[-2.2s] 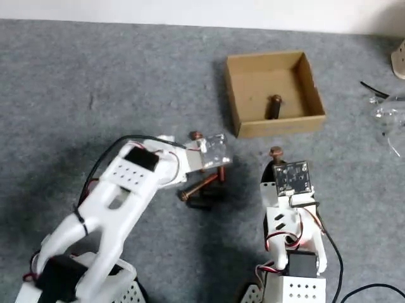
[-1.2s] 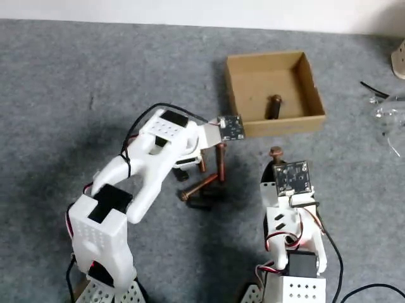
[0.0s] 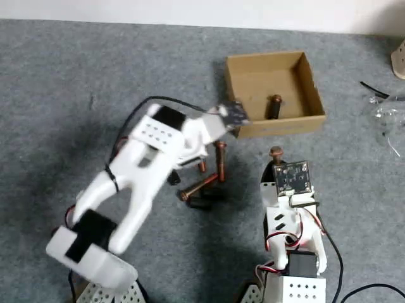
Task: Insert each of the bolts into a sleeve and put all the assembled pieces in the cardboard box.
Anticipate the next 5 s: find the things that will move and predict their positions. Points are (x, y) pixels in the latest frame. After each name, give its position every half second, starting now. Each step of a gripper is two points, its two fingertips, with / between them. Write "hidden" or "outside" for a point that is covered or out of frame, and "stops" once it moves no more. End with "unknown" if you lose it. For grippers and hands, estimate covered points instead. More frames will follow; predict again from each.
copper bolt: (277, 165) (303, 163) (310, 163) (313, 162) (312, 162) (288, 163) (236, 169) hidden (175, 176) hidden hidden
left gripper: (193, 145)/(197, 154) (235, 173)/(240, 181) (237, 187)/(241, 196) (222, 175)/(232, 191) (173, 141)/(186, 151) (90, 140)/(109, 136) (87, 146)/(109, 139) (83, 144)/(106, 135) (78, 142)/(101, 132) stops
right gripper: (272, 162)/(281, 161) (299, 158)/(309, 160) (306, 158)/(316, 161) (310, 157)/(320, 160) (308, 157)/(318, 160) (284, 158)/(294, 159) (217, 168)/(226, 164) (186, 172)/(194, 166) (170, 179)/(179, 172) (167, 186)/(179, 176) (202, 191)/(212, 178)

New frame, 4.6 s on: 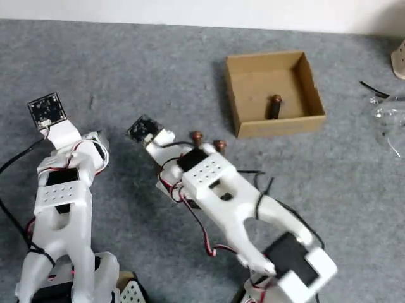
left gripper: (78, 142)/(101, 132) (78, 142)/(101, 132) (78, 142)/(101, 132) (78, 142)/(101, 132) (78, 142)/(101, 132) (78, 142)/(101, 132) (78, 142)/(101, 132) (80, 142)/(102, 132) (97, 141)/(121, 132) (122, 155)/(153, 151) (146, 181)/(186, 183)
right gripper: (166, 187)/(178, 177) (211, 192)/(221, 178) (230, 199)/(239, 182) (232, 206)/(240, 187) (232, 204)/(239, 189) (232, 203)/(238, 191) (232, 202)/(237, 192) (231, 194)/(238, 185) (233, 187)/(241, 180) (237, 182)/(246, 176) (241, 177)/(251, 171)

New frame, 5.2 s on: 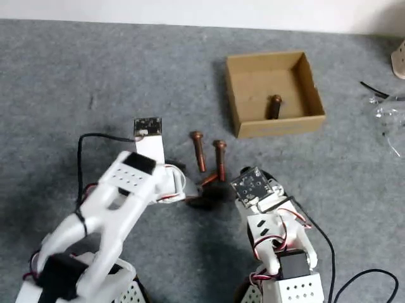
copper bolt: hidden (171, 187) (164, 195) (161, 199) (161, 183) (158, 165) (153, 151) (146, 147) (142, 144) stops
black sleeve: (246, 173) (246, 173) (246, 173) (247, 174) (247, 175) (247, 175) (247, 175) hidden hidden hidden (237, 167)
left gripper: (156, 186)/(199, 189) (156, 184)/(177, 179) (153, 187)/(165, 184) (152, 189)/(161, 186) (154, 172)/(163, 169) (153, 156)/(162, 154) (149, 148)/(159, 146) (142, 144)/(153, 141) (138, 141)/(149, 138) stops
right gripper: (242, 176)/(252, 170) (242, 176)/(252, 170) (242, 176)/(252, 170) (243, 177)/(252, 171) (243, 177)/(252, 171) (243, 177)/(252, 171) (243, 177)/(252, 171) (247, 177)/(257, 173) (249, 177)/(259, 174) (251, 178)/(261, 175) (234, 164)/(245, 160)

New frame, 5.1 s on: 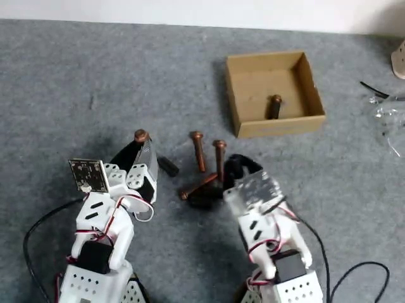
copper bolt: (142, 144) (144, 131) (150, 139) (161, 144) (174, 148) (189, 163) (182, 160) (179, 157) (179, 157) (161, 141) (187, 157)
black sleeve: (237, 167) (200, 184) (196, 185) (197, 185) (197, 185) (197, 185) (199, 183) (199, 182) (199, 182) (200, 183) (202, 184)
left gripper: (138, 141)/(149, 138) (133, 127)/(144, 122) (136, 132)/(146, 127) (148, 136)/(157, 132) (162, 139)/(171, 135) (176, 152)/(185, 149) (166, 146)/(175, 142) (163, 146)/(172, 141) (165, 147)/(173, 143) (145, 134)/(154, 129) (173, 147)/(182, 143)
right gripper: (229, 161)/(240, 157) (190, 181)/(200, 174) (186, 183)/(196, 175) (187, 182)/(197, 174) (187, 182)/(197, 174) (188, 182)/(199, 174) (190, 181)/(201, 172) stops

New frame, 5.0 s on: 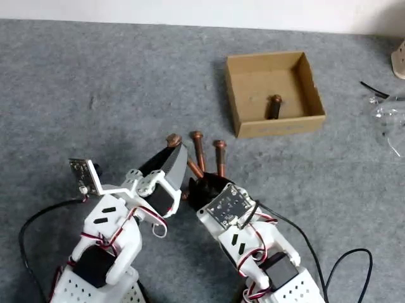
copper bolt: (187, 157) (187, 163) (187, 167) (190, 165) (193, 163) (195, 167) (199, 177) (200, 180) (206, 182) (208, 184) (209, 184)
black sleeve: (202, 184) (203, 184) (204, 184) (204, 184) (204, 184) (204, 185) hidden hidden hidden hidden (214, 181)
left gripper: (173, 147)/(182, 143) (174, 152)/(184, 149) (176, 156)/(186, 153) (179, 155)/(189, 152) (183, 154)/(194, 151) (185, 160)/(197, 159) (191, 172)/(202, 172) (193, 176)/(204, 176) (181, 176)/(218, 178) (164, 164)/(206, 161) (145, 154)/(189, 145)
right gripper: (192, 181)/(203, 174) (194, 181)/(204, 174) (195, 181)/(205, 173) (195, 181)/(205, 173) (195, 181)/(205, 173) (195, 181)/(205, 174) (194, 182)/(204, 174) (195, 182)/(205, 174) (198, 179)/(210, 172) (199, 178)/(211, 171) (204, 172)/(216, 166)

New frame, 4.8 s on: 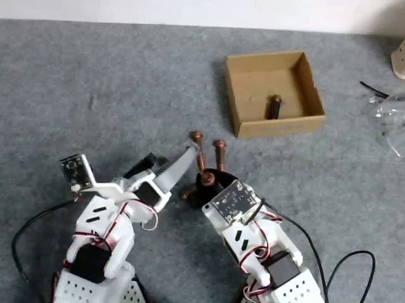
black sleeve: (209, 187) (220, 171) (230, 155) (239, 141) hidden hidden hidden hidden (251, 120) stops
left gripper: (153, 155)/(195, 147) (134, 152)/(180, 142) (116, 149)/(165, 137) (102, 147)/(152, 133) (102, 147)/(151, 133) (102, 147)/(150, 134) (102, 147)/(151, 134) (102, 147)/(153, 133) (99, 147)/(149, 133) (96, 147)/(143, 133) (96, 147)/(143, 133)
right gripper: (199, 178)/(211, 171) (211, 163)/(223, 157) (224, 149)/(235, 144) (236, 135)/(247, 130) (248, 123)/(261, 119) (259, 112)/(276, 109) (258, 111)/(279, 108) (238, 131)/(262, 126) (199, 192)/(217, 176) (191, 214)/(206, 194) (196, 213)/(208, 195)

